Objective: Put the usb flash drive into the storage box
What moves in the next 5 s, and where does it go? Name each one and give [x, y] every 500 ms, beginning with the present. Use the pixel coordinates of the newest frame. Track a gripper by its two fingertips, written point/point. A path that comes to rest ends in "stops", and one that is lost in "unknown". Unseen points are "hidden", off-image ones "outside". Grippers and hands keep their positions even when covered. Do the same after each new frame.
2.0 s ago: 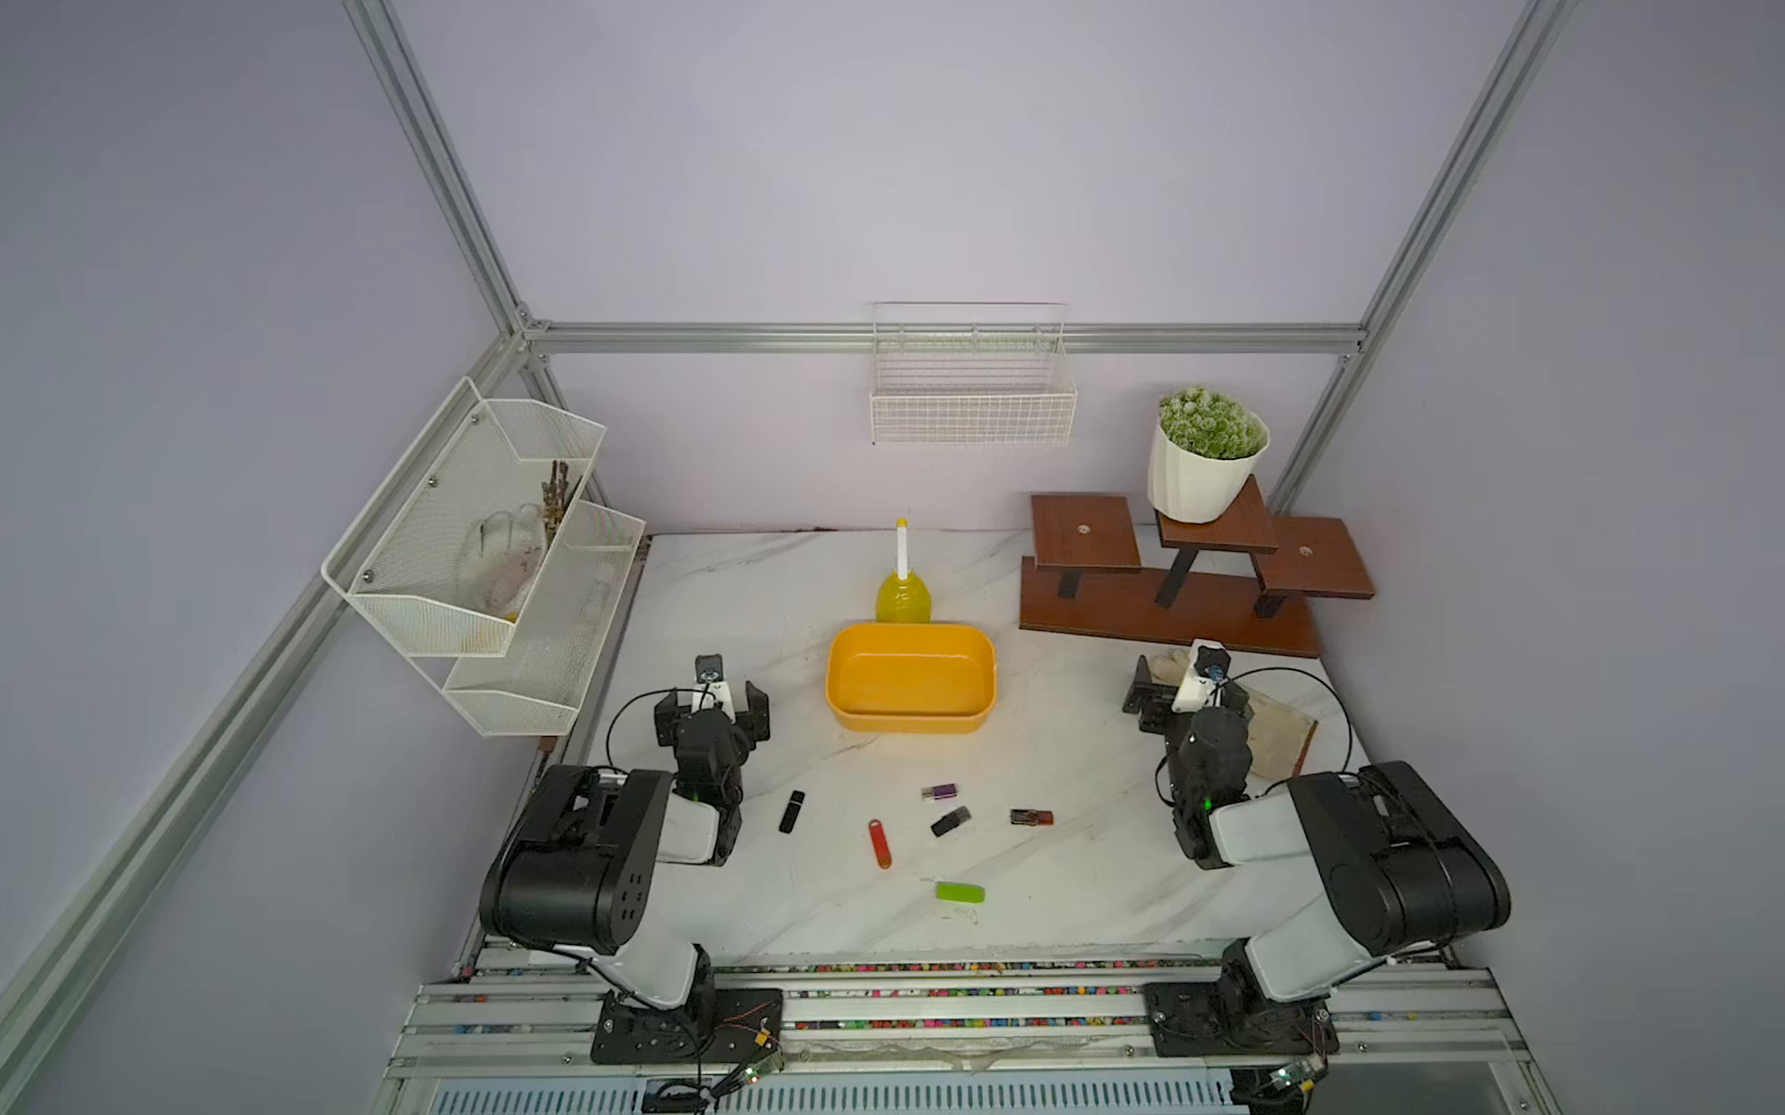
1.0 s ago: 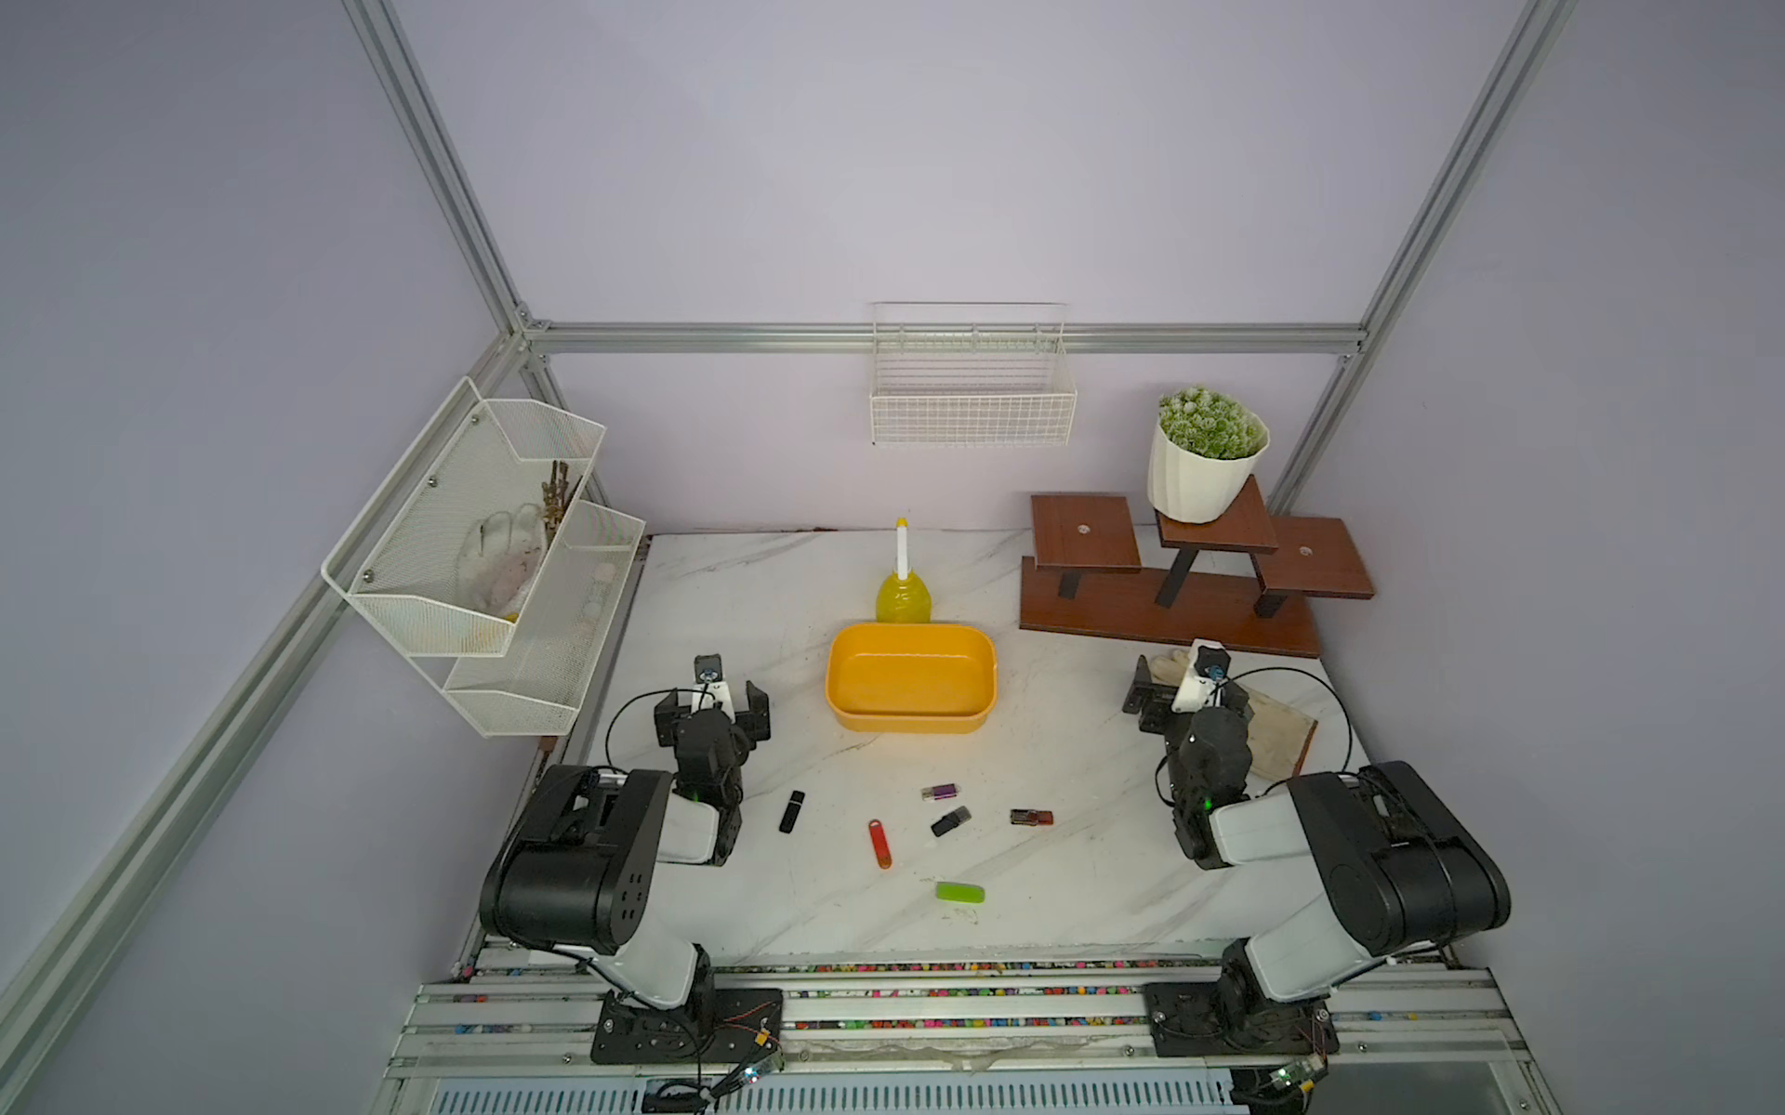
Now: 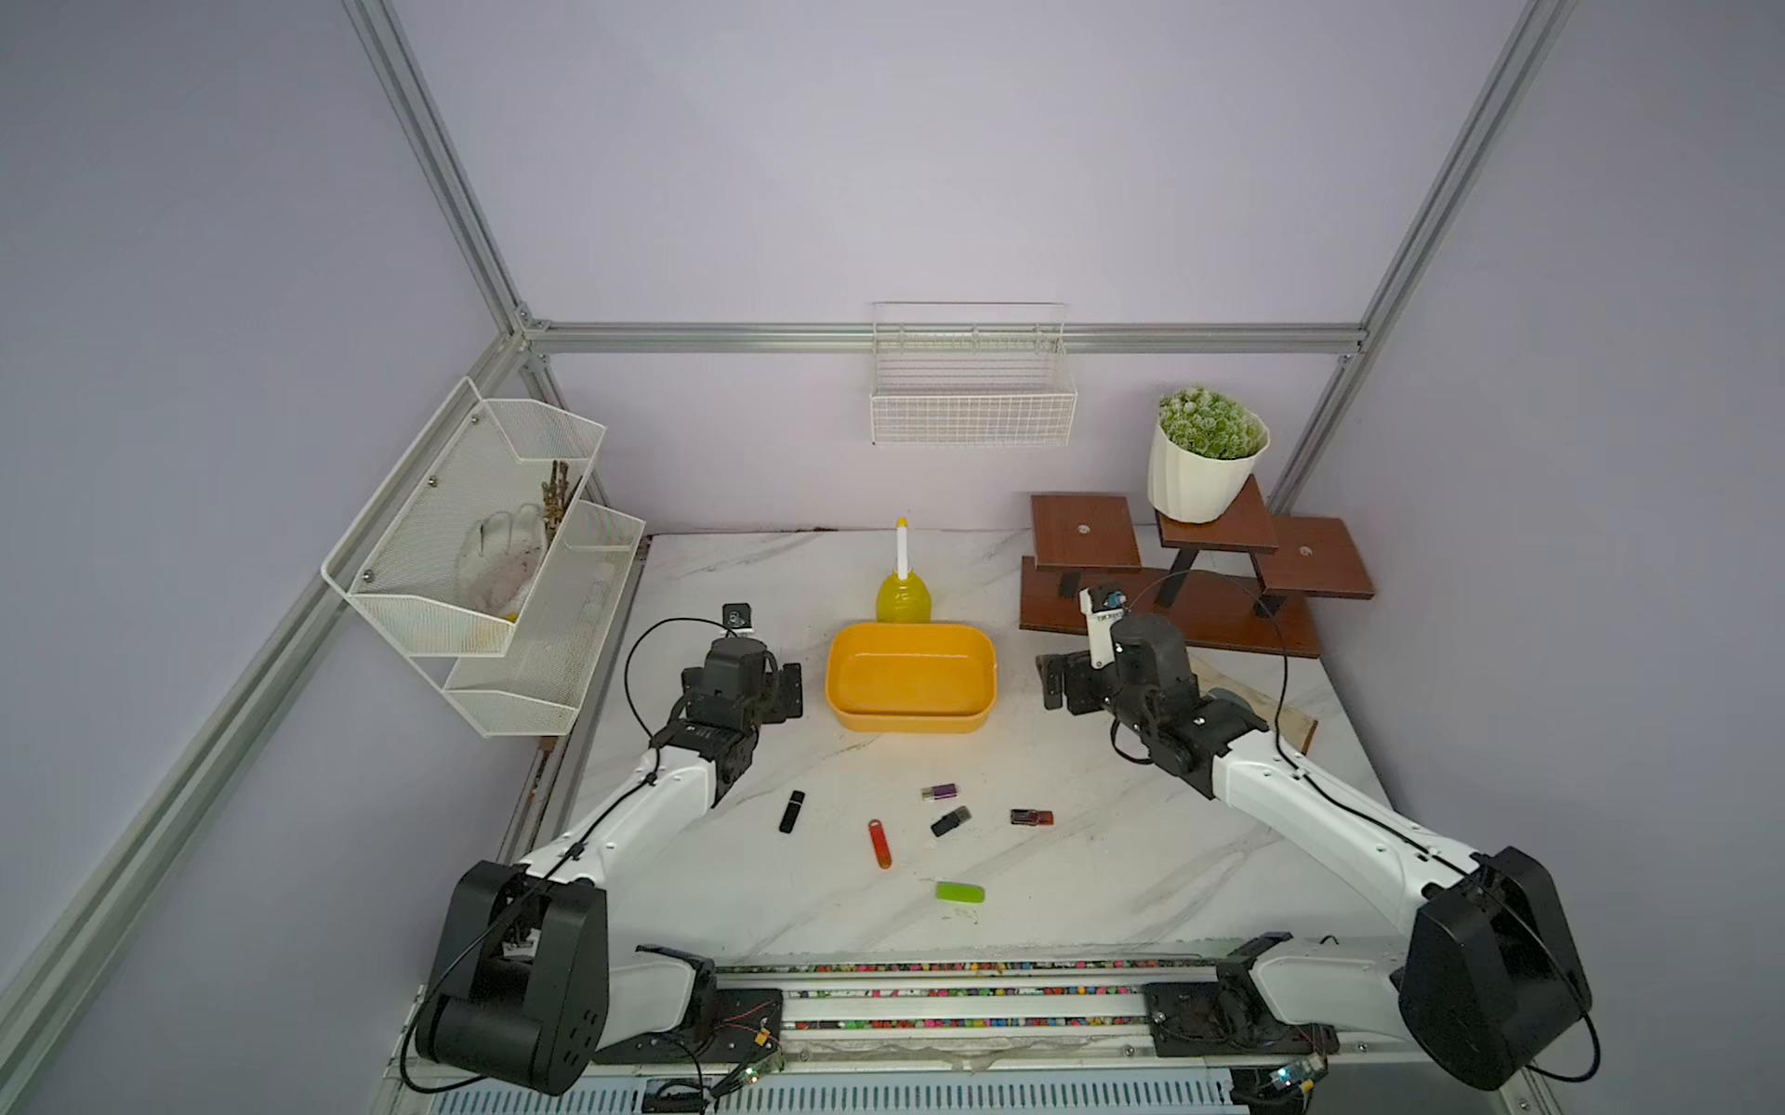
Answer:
black usb flash drive: [792, 811] [792, 811] [792, 811] [792, 811] hidden [795, 806] [801, 792] [808, 760] [817, 716] stops
robot's left gripper: [716, 675]/[786, 672] [766, 769]/[828, 765] [772, 809]/[829, 801] [783, 811]/[829, 806] [780, 820]/[804, 818] [788, 813]/[800, 813] [793, 808]/[803, 808] [807, 750]/[817, 750] [816, 715]/[826, 715] stops
robot's right gripper: [1040, 659]/[1106, 648] [1038, 682]/[1103, 672] [1030, 683]/[1094, 673] [1028, 687]/[1091, 676] [1024, 690]/[1085, 678] [1023, 691]/[1085, 680] [1015, 725]/[1072, 716] [1030, 772]/[1031, 772] [1040, 809]/[1041, 809] [1034, 809]/[1050, 806] [1009, 819]/[1054, 813]

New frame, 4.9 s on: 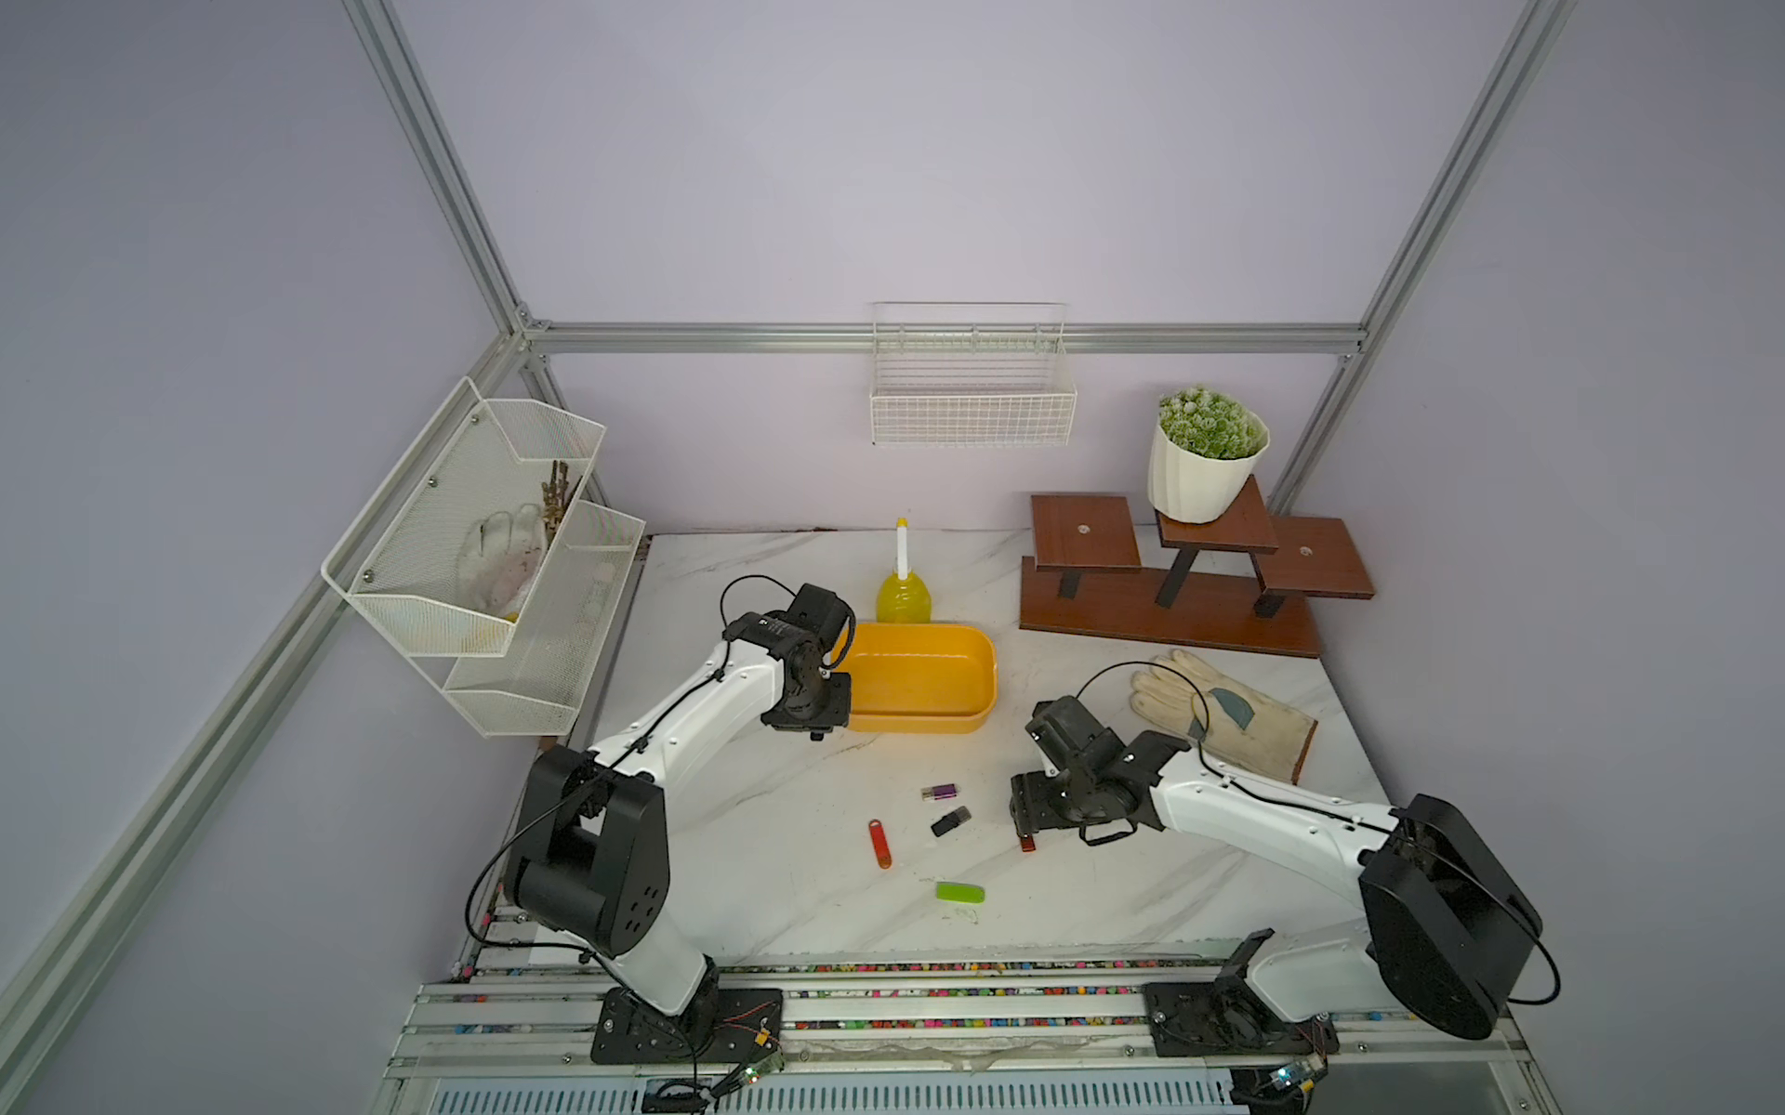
black usb flash drive: [817, 722] [819, 722] [820, 722] [820, 722] [817, 719] [800, 704] [784, 689] [787, 680] [794, 672] [802, 665] [872, 662]
red and silver swivel usb drive: [1024, 831] hidden hidden hidden hidden hidden hidden hidden hidden [959, 683] [959, 683]
robot's left gripper: [816, 721]/[826, 721] [818, 723]/[828, 723] [818, 723]/[828, 723] [818, 723]/[828, 724] [818, 723]/[828, 724] [806, 688]/[816, 688] [780, 685]/[790, 684] [785, 687]/[794, 686] [788, 684]/[798, 684] [797, 670]/[806, 669] [874, 658]/[883, 658]
robot's right gripper: [1013, 811]/[1059, 805] [1011, 831]/[1046, 825] [1014, 829]/[1039, 824] [1016, 826]/[1029, 823] [1021, 825]/[1034, 822] [977, 703]/[991, 702] [957, 674]/[969, 673] [952, 679]/[964, 677] [944, 678]/[967, 675] [947, 652]/[972, 649] [1016, 583]/[1046, 586]

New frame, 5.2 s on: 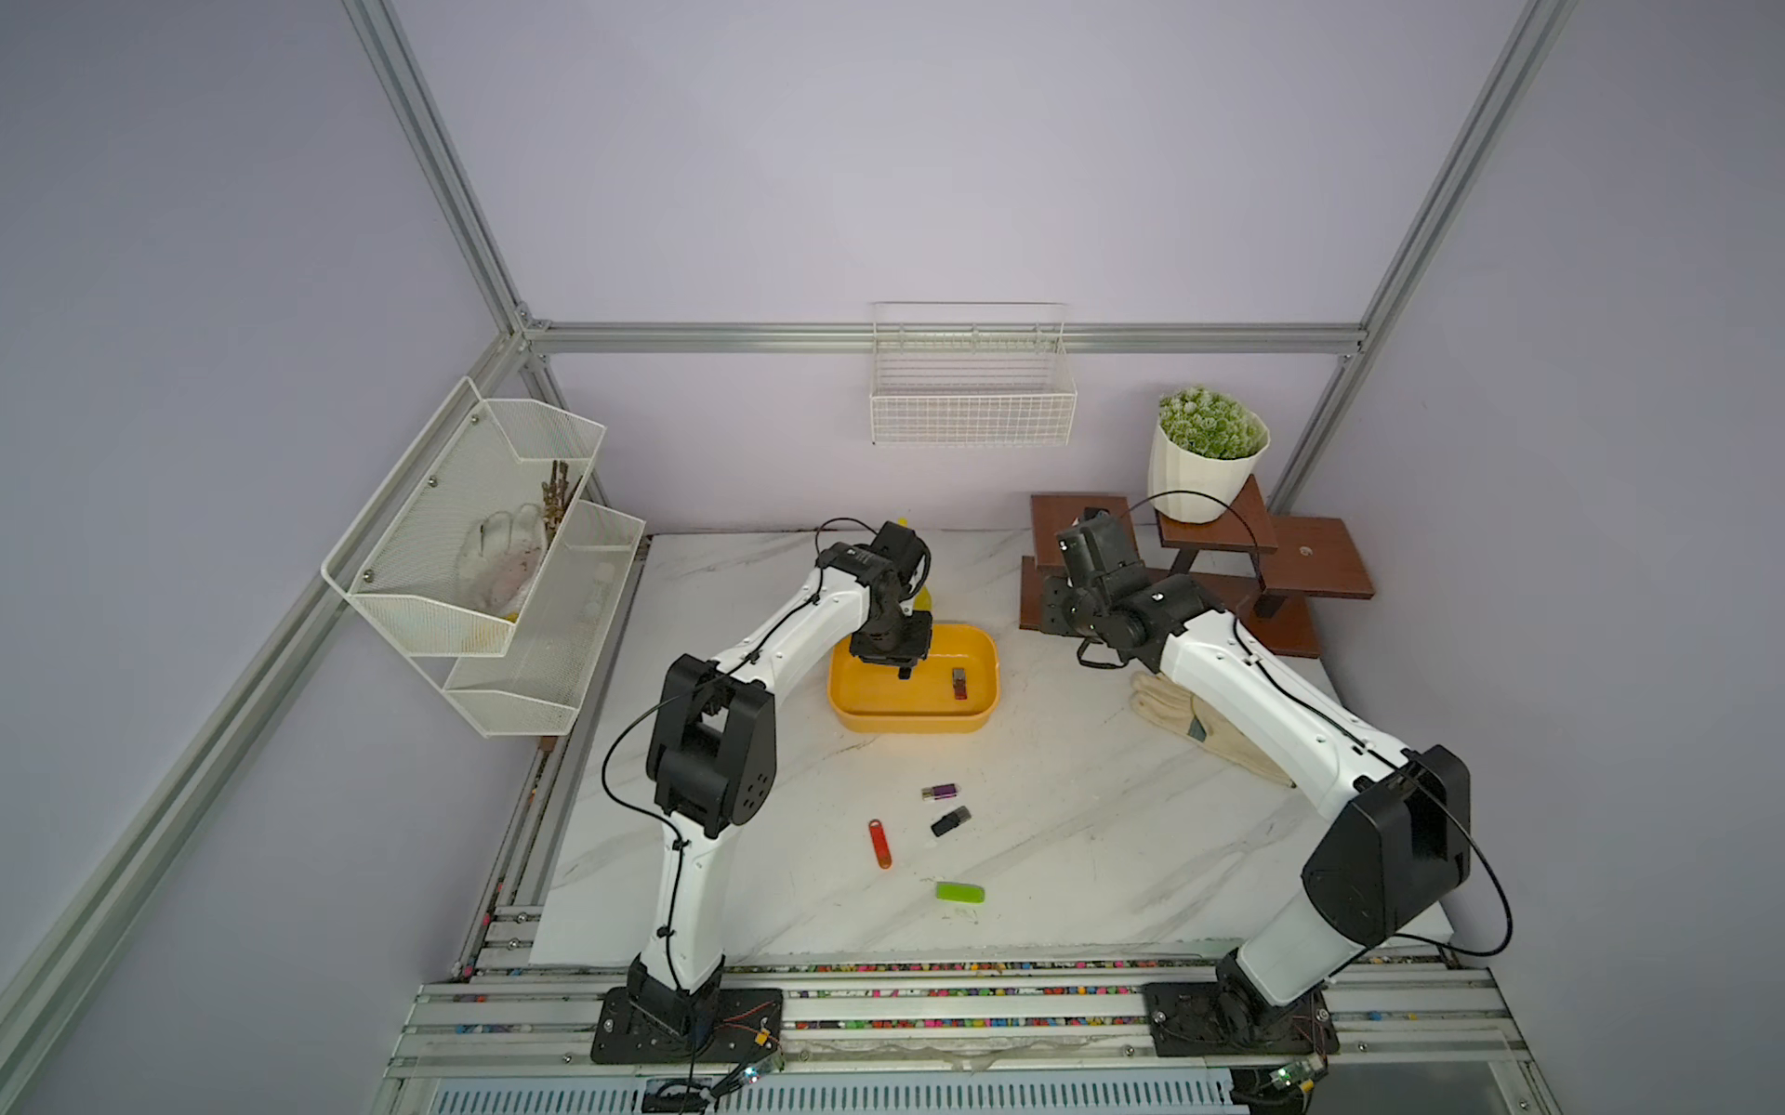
black usb flash drive: [906, 661] [929, 673] stops
robot's left gripper: [906, 660]/[915, 661] [931, 676]/[940, 677] [932, 684]/[941, 685] [931, 682]/[945, 682] [931, 677]/[950, 678] [903, 616]/[933, 616] [839, 670]/[876, 671] [814, 713]/[853, 712] [811, 717]/[850, 715] [809, 723]/[847, 722] [802, 739]/[842, 737]
robot's right gripper: [1046, 602]/[1077, 605] [1073, 607]/[1105, 611] [1075, 613]/[1107, 617] [1075, 614]/[1107, 618] [1076, 632]/[1112, 635] [1017, 730]/[1058, 724] [966, 849]/[1004, 828] [951, 888]/[985, 861] [943, 913]/[971, 884] [947, 907]/[967, 886] [953, 901]/[965, 886]

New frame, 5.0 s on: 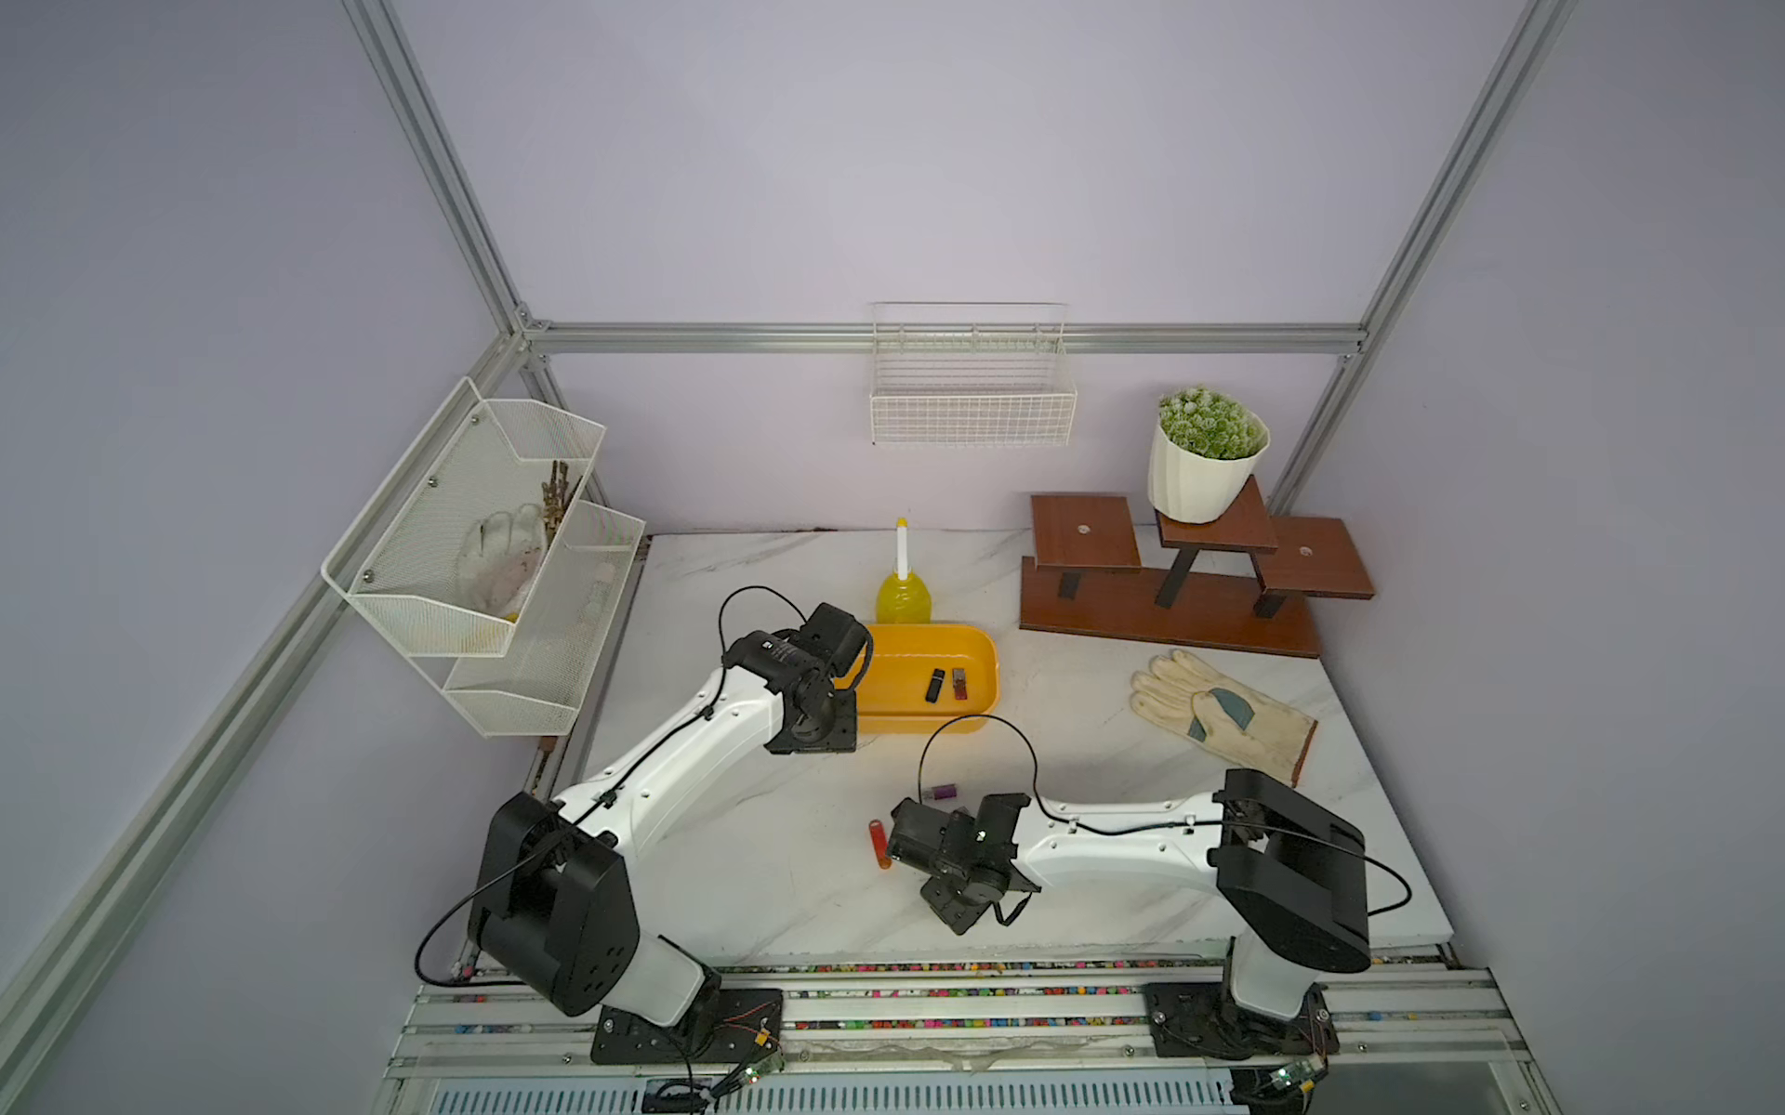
orange-red usb flash drive: [879, 842] [879, 842] [879, 842] [879, 842] [879, 842] [879, 842] [879, 845] [879, 845] [888, 782] [894, 677] [910, 687]
robot's left gripper: [802, 739]/[842, 737] [797, 757]/[838, 755] [829, 795]/[871, 791] [863, 828]/[902, 825] [867, 841]/[901, 837] [868, 846]/[896, 842] [871, 847]/[887, 845] [874, 845]/[884, 845] [888, 775]/[898, 775] [895, 672]/[904, 672] [910, 685]/[919, 686]
robot's right gripper: [953, 901]/[965, 886] [958, 886]/[969, 876] [1018, 794]/[1031, 788] [1044, 784]/[1057, 778] [1050, 785]/[1063, 779] [1050, 785]/[1063, 780] [1050, 788]/[1063, 783] [1050, 789]/[1063, 783] [1037, 769]/[1050, 764] [1045, 745]/[1059, 741] [1055, 739]/[1069, 736]

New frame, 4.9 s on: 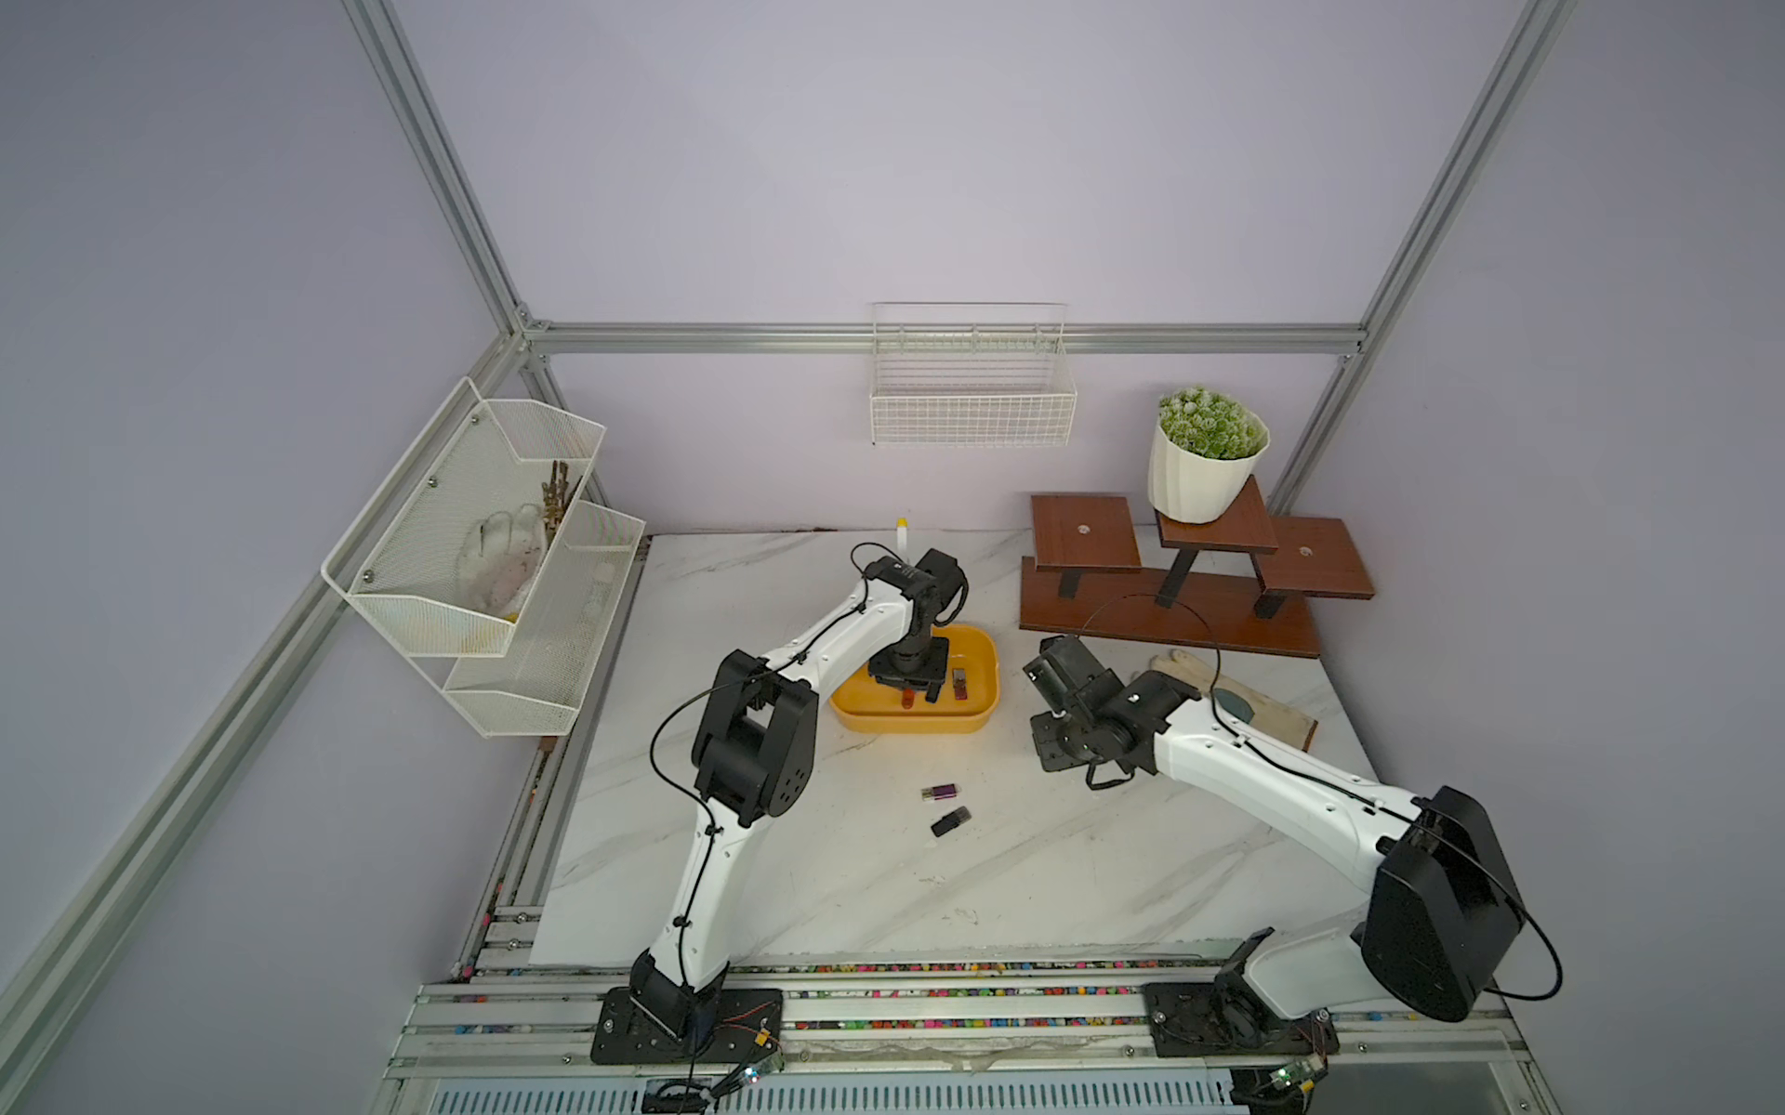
robot's left gripper: [908, 686]/[917, 687] [911, 692]/[920, 693] [908, 689]/[926, 692] [871, 627]/[905, 628] [802, 670]/[840, 669] [791, 701]/[832, 698] [791, 700]/[832, 697] [789, 708]/[830, 705] [789, 708]/[831, 705] [789, 707]/[831, 705] [796, 720]/[840, 718]
robot's right gripper: [1054, 739]/[1068, 736] [1056, 741]/[1070, 738] [1057, 743]/[1071, 740] [1022, 706]/[1036, 703] [932, 667]/[944, 664] [893, 689]/[905, 685] [886, 693]/[897, 689] [887, 692]/[898, 689] [885, 694]/[904, 687] [882, 660]/[903, 653] [949, 709]/[971, 701]

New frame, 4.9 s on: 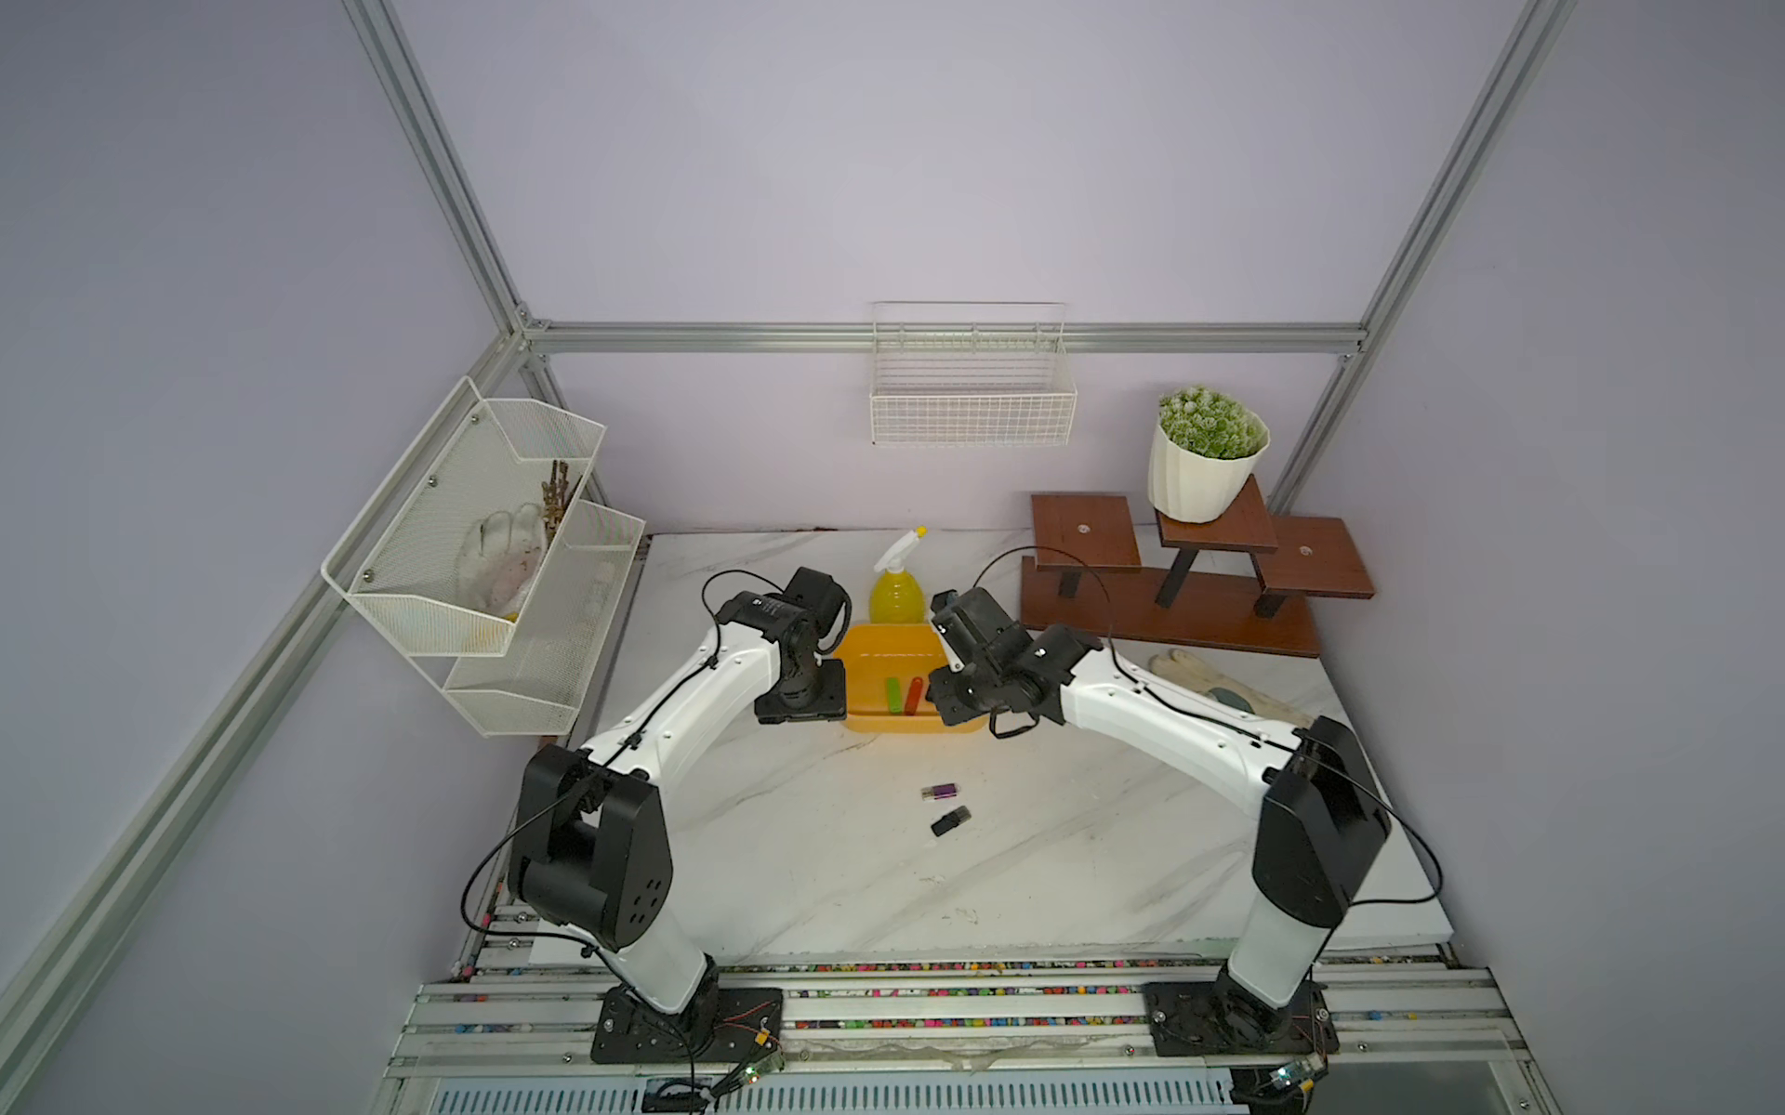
robot's left gripper: [792, 716]/[836, 713] [813, 753]/[859, 754] [810, 749]/[856, 750] [806, 747]/[854, 748] [805, 747]/[852, 747] [805, 747]/[852, 748] [802, 754]/[849, 755] [802, 754]/[849, 755] [802, 754]/[849, 755] [802, 765]/[849, 766] [809, 786]/[856, 787]
robot's right gripper: [936, 696]/[958, 689] [973, 799]/[974, 799] [939, 818]/[940, 818] [929, 817]/[929, 817] [944, 821]/[945, 821] [920, 798]/[973, 784] [937, 820]/[990, 807] [946, 827]/[996, 813] [958, 826]/[994, 816] [960, 828]/[983, 821] [961, 828]/[975, 823]

